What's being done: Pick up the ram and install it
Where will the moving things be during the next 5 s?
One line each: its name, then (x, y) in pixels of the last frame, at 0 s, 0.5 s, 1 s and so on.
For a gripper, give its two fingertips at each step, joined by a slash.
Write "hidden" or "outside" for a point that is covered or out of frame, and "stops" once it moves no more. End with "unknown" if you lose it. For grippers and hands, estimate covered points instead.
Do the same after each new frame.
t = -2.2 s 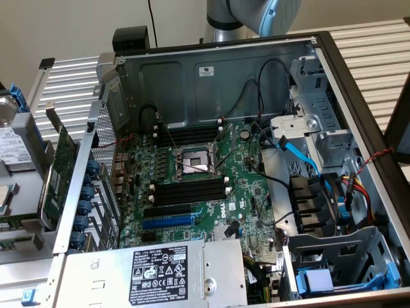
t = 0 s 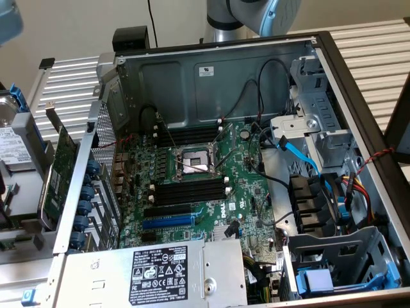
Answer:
green RAM stick: (5, 245) (5, 245) (5, 245) (5, 245) (5, 241) (4, 233) (3, 225) (2, 218) (1, 208) (1, 197) hidden
black robot gripper: (4, 227)/(6, 213) (5, 237)/(9, 222) (7, 245)/(11, 231) (10, 247)/(12, 239) outside outside outside outside outside outside outside

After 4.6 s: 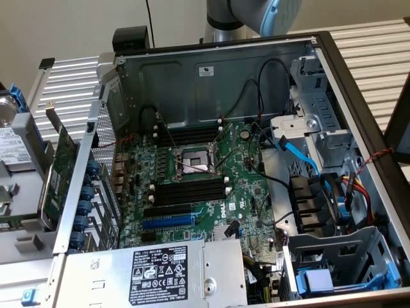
green RAM stick: (1, 194) hidden hidden hidden hidden (5, 142) (14, 138) (29, 132) (44, 127) (60, 121) (75, 116)
black robot gripper: outside outside outside outside outside (13, 142)/(17, 138) (23, 139)/(26, 134) (38, 133)/(42, 129) (53, 127)/(57, 123) (68, 121)/(72, 117) (84, 116)/(87, 112)

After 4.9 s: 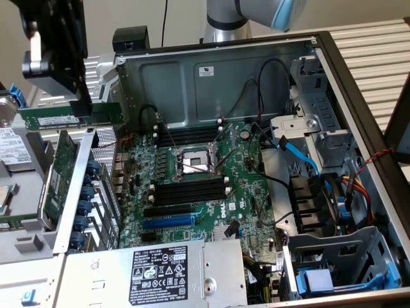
green RAM stick: (72, 116) (89, 114) (105, 112) (122, 110) (138, 109) (152, 107) (162, 107) (166, 105) (168, 104) (173, 104) (176, 103)
black robot gripper: (81, 116)/(84, 112) (98, 114)/(101, 110) (115, 112)/(118, 108) (133, 110)/(135, 107) (151, 109)/(153, 105) (165, 107)/(166, 104) (174, 107)/(175, 103) (178, 105)/(179, 102) (180, 104)/(181, 100) (185, 104)/(186, 100) (189, 102)/(190, 98)

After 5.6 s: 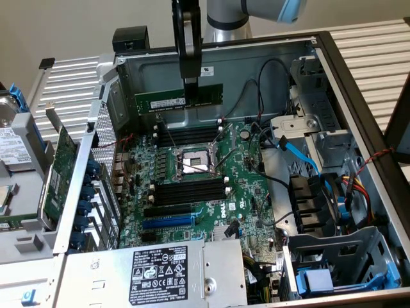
green RAM stick: (179, 99) (180, 100) (181, 101) (182, 102) (183, 104) (183, 108) (183, 114) (184, 119) (184, 124) (184, 128) (184, 133)
black robot gripper: (192, 98)/(192, 94) (192, 99)/(193, 95) (193, 100)/(194, 96) (194, 101)/(194, 97) (194, 103)/(195, 99) (193, 106)/(194, 103) (193, 112)/(194, 109) (194, 118)/(194, 114) (194, 123)/(195, 120) (194, 128)/(195, 124) (195, 132)/(195, 128)

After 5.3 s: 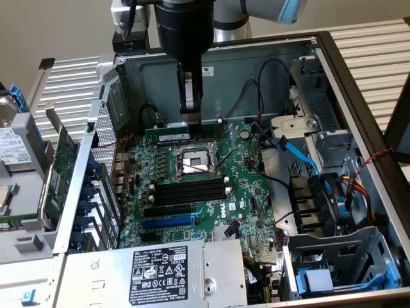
green RAM stick: (184, 135) (185, 138) (186, 140) (186, 142) (186, 145) (186, 149) (187, 153) (187, 157) (187, 160) (188, 163) (188, 165)
black robot gripper: (195, 134)/(195, 130) (195, 136)/(196, 132) (195, 138)/(196, 135) (195, 141)/(196, 137) (196, 144)/(196, 140) (196, 148)/(197, 144) (196, 153)/(197, 149) (197, 156)/(197, 153) (197, 159)/(198, 155) (197, 162)/(198, 158) (197, 165)/(198, 161)

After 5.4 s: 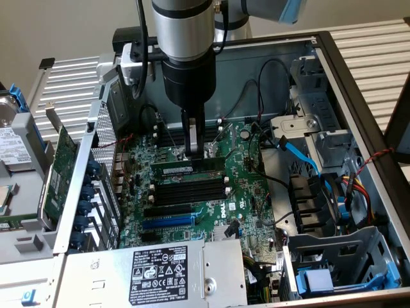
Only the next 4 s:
green RAM stick: (188, 167) (188, 169) (189, 171) (189, 174) (189, 176) (189, 177) stops
black robot gripper: (197, 167)/(198, 163) (197, 169)/(198, 165) (198, 171)/(198, 167) (198, 173)/(198, 169) (198, 176)/(198, 172) (198, 177)/(198, 173) stops

